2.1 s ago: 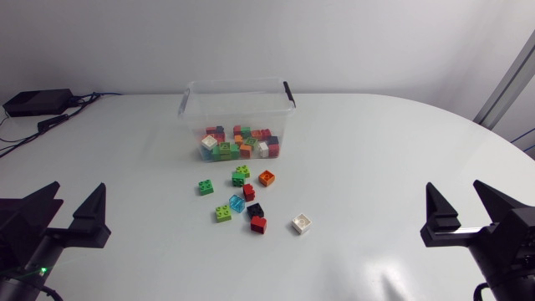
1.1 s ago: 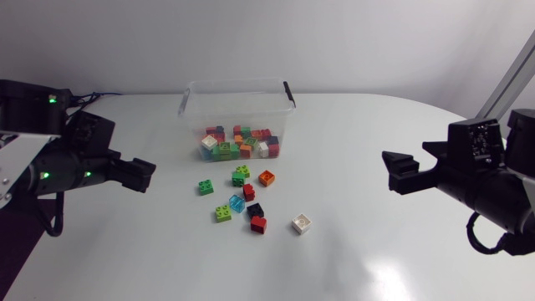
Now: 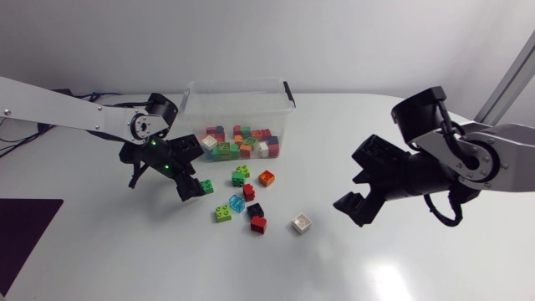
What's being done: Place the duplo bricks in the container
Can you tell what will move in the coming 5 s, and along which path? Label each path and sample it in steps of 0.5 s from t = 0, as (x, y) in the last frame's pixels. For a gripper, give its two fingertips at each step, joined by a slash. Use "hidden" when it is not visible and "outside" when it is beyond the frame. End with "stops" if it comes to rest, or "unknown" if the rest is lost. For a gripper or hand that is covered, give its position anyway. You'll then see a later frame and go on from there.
green duplo brick: (206, 187) (204, 179) (202, 170) (198, 141) (203, 102) (223, 106) (240, 140) stops
white duplo brick: (302, 223) (302, 223) (302, 223) hidden hidden hidden (279, 138) (265, 110) (256, 123) (249, 134) (250, 138)
robot's left gripper: (194, 176)/(204, 199) (203, 185)/(208, 199) (207, 184)/(209, 192) (194, 145)/(197, 153) (197, 97)/(203, 104) (215, 79)/(222, 85) (199, 77)/(221, 93) (184, 104)/(204, 134) (191, 162)/(204, 197) (208, 188)/(216, 225) (216, 201)/(222, 234)
robot's right gripper: (332, 213)/(353, 186) (321, 219)/(339, 191) (301, 224)/(319, 199) (293, 237)/(309, 217) (299, 234)/(307, 224) (297, 205)/(304, 196) (277, 147)/(286, 139) (258, 107)/(267, 101) (241, 94)/(251, 89) (237, 97)/(260, 84) (270, 121)/(296, 103)

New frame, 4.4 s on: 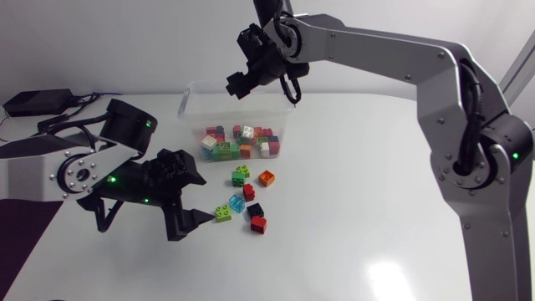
white duplo brick: (248, 133) (250, 137) (251, 142) stops
lime green duplo brick: (223, 213) (223, 212) (223, 211) (218, 211) (198, 192) (188, 176) (189, 143) (210, 96) (217, 79) (223, 107) (230, 136)
red duplo brick: (258, 224) (258, 224) (258, 224) (258, 224) (258, 224) (257, 222) (258, 219) (273, 181) (273, 143) (257, 111) (241, 80)
robot's left gripper: (205, 187)/(213, 224) (213, 200)/(220, 233) (226, 204)/(230, 230) (224, 212)/(226, 223) (207, 193)/(210, 204) (199, 173)/(202, 185) (198, 139)/(203, 151) (215, 89)/(222, 97) (216, 67)/(229, 75) (196, 60)/(220, 83) (203, 134)/(218, 166)
robot's right gripper: (233, 94)/(254, 82) (266, 107)/(292, 91) (280, 196)/(301, 170) (268, 242)/(283, 211) (256, 250)/(270, 221) (258, 240)/(264, 227) (262, 234)/(266, 226) (275, 198)/(280, 190) (272, 160)/(278, 153) (253, 110)/(260, 104) (237, 89)/(243, 85)

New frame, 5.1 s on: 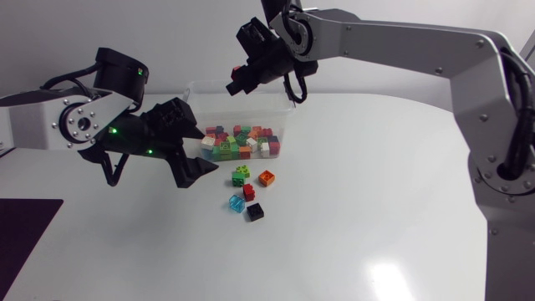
red duplo brick: (238, 74) (239, 131) stops
translucent blue duplo brick: (237, 203) (237, 203) (237, 203) (237, 205) (231, 208) (222, 162) (213, 104) (210, 91) (211, 108) (212, 125) (212, 132)
orange duplo brick: (267, 178) (267, 178) (267, 178) (267, 178) (267, 178) hidden hidden hidden hidden (265, 73) (256, 73)
robot's left gripper: (205, 141)/(218, 174) (224, 164)/(230, 198) (237, 185)/(234, 218) (243, 201)/(237, 222) (234, 214)/(232, 222) (220, 172)/(219, 181) (213, 111)/(216, 120) (213, 73)/(218, 79) (212, 66)/(231, 84) (202, 84)/(220, 113) (217, 137)/(225, 172)
robot's right gripper: (236, 89)/(243, 85) (236, 99)/(259, 86) (262, 135)/(285, 116) (275, 174)/(295, 152) (269, 194)/(288, 174) (261, 193)/(280, 175) (261, 189)/(275, 176) (265, 183)/(272, 176) (270, 152)/(278, 144) (266, 106)/(275, 99) (251, 86)/(260, 80)

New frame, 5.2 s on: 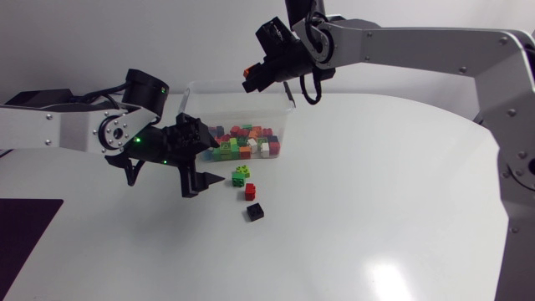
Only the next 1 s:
orange duplo brick: (250, 73) (246, 131) (242, 135)
robot's left gripper: (220, 149)/(224, 185) (232, 176)/(231, 209) (239, 171)/(238, 200)
robot's right gripper: (247, 84)/(255, 79) (241, 97)/(261, 85) (254, 133)/(275, 116)

